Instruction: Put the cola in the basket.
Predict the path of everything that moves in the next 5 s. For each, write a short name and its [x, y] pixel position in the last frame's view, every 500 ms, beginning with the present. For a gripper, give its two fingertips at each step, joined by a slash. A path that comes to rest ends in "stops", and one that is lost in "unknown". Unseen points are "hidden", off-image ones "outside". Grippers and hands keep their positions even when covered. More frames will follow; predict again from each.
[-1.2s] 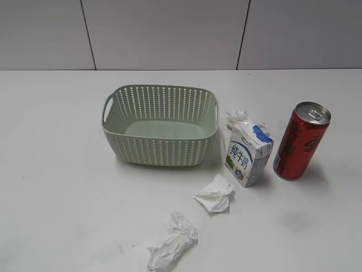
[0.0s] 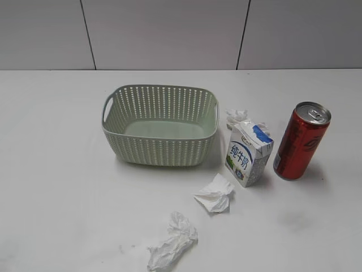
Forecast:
red cola can: [301, 142] [301, 142] [301, 142] [301, 142] [302, 143] [306, 107] [255, 59] [173, 83] [150, 114] stops
robot's right gripper: outside outside [301, 109]/[335, 107] [291, 126]/[323, 124] [288, 136]/[316, 135] [293, 107]/[321, 104] [236, 29]/[263, 18] [147, 89]/[168, 76] [141, 117]/[161, 104] [136, 116]/[158, 101] [109, 49]/[135, 37]

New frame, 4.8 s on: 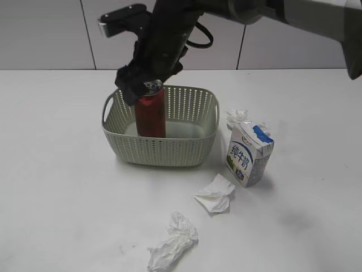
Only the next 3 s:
robot's right gripper: [126, 99]/[149, 85] [127, 21]/[155, 10] [235, 31]/[262, 29] [300, 13]/[330, 15] outside outside outside

